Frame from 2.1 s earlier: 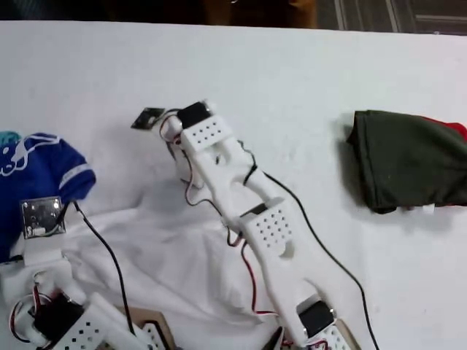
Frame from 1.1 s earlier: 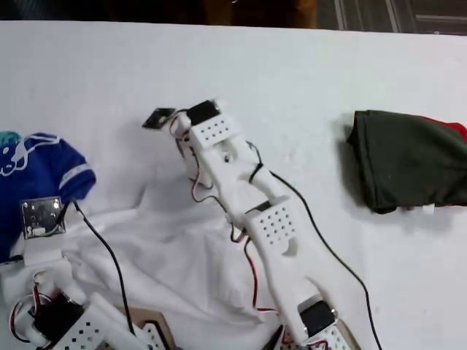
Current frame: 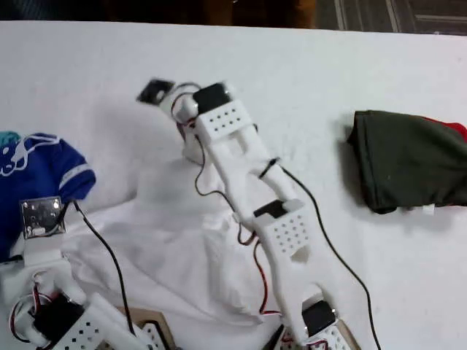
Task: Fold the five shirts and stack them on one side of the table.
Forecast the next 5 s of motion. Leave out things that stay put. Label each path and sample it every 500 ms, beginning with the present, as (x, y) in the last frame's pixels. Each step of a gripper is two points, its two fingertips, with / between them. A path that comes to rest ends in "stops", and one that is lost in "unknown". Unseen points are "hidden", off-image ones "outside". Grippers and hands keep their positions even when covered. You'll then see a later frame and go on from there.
white printed T-shirt: (156, 248) (155, 228) (156, 216) (160, 217) (155, 228) (138, 246) (141, 252) (140, 253) (140, 254) (134, 255) (133, 255)
left gripper: (24, 258)/(20, 257) (13, 240)/(7, 241) (5, 224)/(1, 225) (6, 216)/(1, 218) (10, 202)/(3, 203) (16, 173)/(8, 171) (34, 181)/(26, 181) (51, 214)/(35, 214) (62, 233)/(40, 233) (46, 244)/(31, 246) (39, 245)/(26, 251)
right gripper: (207, 164)/(212, 161) (204, 123)/(209, 120) (212, 108)/(218, 105) (248, 126)/(256, 123) (305, 127)/(314, 126) (362, 107)/(370, 106) (305, 112)/(314, 110) (204, 182)/(216, 174) (202, 221)/(219, 207) (170, 227)/(186, 214) (195, 225)/(206, 214)

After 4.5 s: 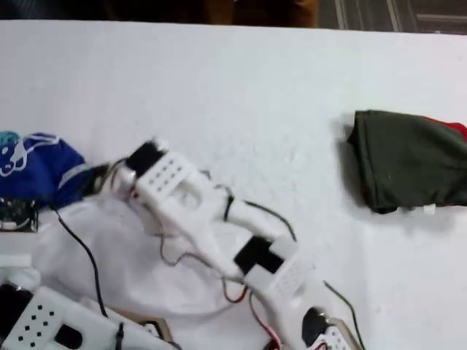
white printed T-shirt: (134, 255) (133, 255) (131, 255) (128, 256) (125, 257) (124, 258) (125, 258) (149, 248) (173, 234) stops
left gripper: (46, 244)/(31, 246) (39, 245)/(26, 251) (34, 246)/(22, 253) (19, 253)/(9, 261) (7, 275)/(1, 283) (5, 285)/(2, 290) (8, 282)/(4, 286) (27, 245)/(22, 250) (57, 194)/(50, 199) (66, 189)/(55, 194) (80, 180)/(63, 185)
right gripper: (170, 227)/(186, 214) (195, 225)/(206, 214) (227, 220)/(234, 214) (224, 208)/(233, 202) (151, 201)/(168, 188) (136, 216)/(150, 205) (167, 219)/(174, 213) (229, 205)/(234, 201) (281, 189)/(289, 187) (292, 179)/(304, 177) (299, 176)/(314, 173)

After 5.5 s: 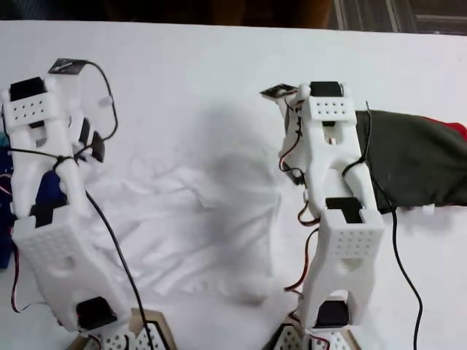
white printed T-shirt: (174, 235) (174, 235) (174, 235) (174, 235) (174, 235) (174, 235) (174, 235) (174, 234) (176, 229) (176, 213) (176, 197)
left gripper: (101, 162)/(75, 168) (95, 175)/(71, 181) (99, 185)/(79, 189) (96, 184)/(82, 188) (93, 183)/(84, 186) (91, 182)/(86, 184) (91, 182)/(86, 184) (91, 182)/(86, 184) (88, 178)/(83, 180) (72, 154)/(66, 156) (56, 131)/(50, 133)
right gripper: (299, 183)/(315, 180) (299, 183)/(315, 180) (296, 183)/(312, 180) (280, 185)/(297, 180) (263, 187)/(282, 181) (253, 188)/(272, 181) (264, 186)/(279, 181) (260, 185)/(266, 182) (267, 157)/(273, 155) (275, 124)/(282, 121) (283, 90)/(290, 88)

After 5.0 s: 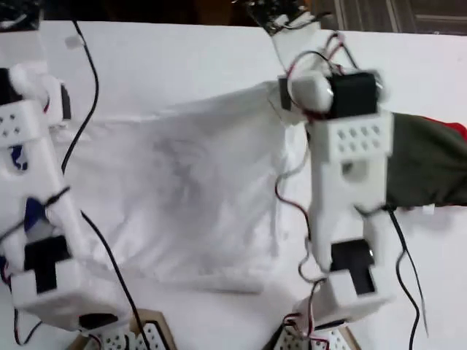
white printed T-shirt: (176, 197) (177, 201) (179, 206) (196, 186) (213, 166) (216, 160) (216, 158) (216, 165) (217, 176) (217, 183) (217, 186)
left gripper: (56, 131)/(50, 133) (35, 148)/(28, 150) (15, 166)/(7, 168) (36, 131)/(28, 133) (58, 97)/(50, 98) (82, 97)/(74, 98) (105, 106)/(99, 107) (114, 134)/(108, 136) (112, 176)/(107, 177) (115, 200)/(109, 199) (116, 211)/(111, 208)
right gripper: (283, 90)/(290, 88) (323, 113)/(335, 115) (363, 135)/(379, 141) (355, 100)/(371, 105) (347, 65)/(363, 69) (330, 59)/(342, 62) (310, 61)/(319, 61) (308, 94)/(315, 93) (317, 148)/(324, 147) (321, 187)/(327, 185) (321, 210)/(328, 209)

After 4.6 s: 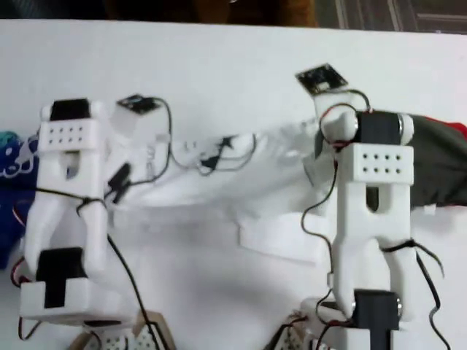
left gripper: (115, 203)/(110, 202) (117, 213)/(112, 210) (119, 218)/(113, 215) (128, 218)/(112, 212) (143, 199)/(114, 193) (147, 172)/(122, 170) (144, 169)/(127, 168) (142, 166)/(132, 166) stops
right gripper: (321, 194)/(328, 192) (321, 214)/(328, 213) (327, 222)/(334, 221) (326, 230)/(338, 228) (326, 230)/(343, 228) (326, 221)/(342, 218) (323, 196)/(340, 194) (320, 172)/(338, 169) (324, 150)/(343, 148) (339, 132)/(358, 133) (328, 138)/(345, 137)

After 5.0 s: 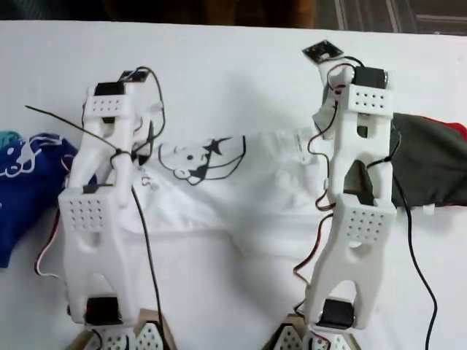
right gripper: (328, 138)/(345, 137) (317, 110)/(337, 108) (306, 124)/(326, 120) (302, 154)/(321, 148) (306, 157)/(320, 151) (307, 149)/(319, 144) (309, 140)/(317, 137) (312, 145)/(320, 142) (326, 149)/(341, 148) (350, 145)/(366, 146) (358, 134)/(374, 136)

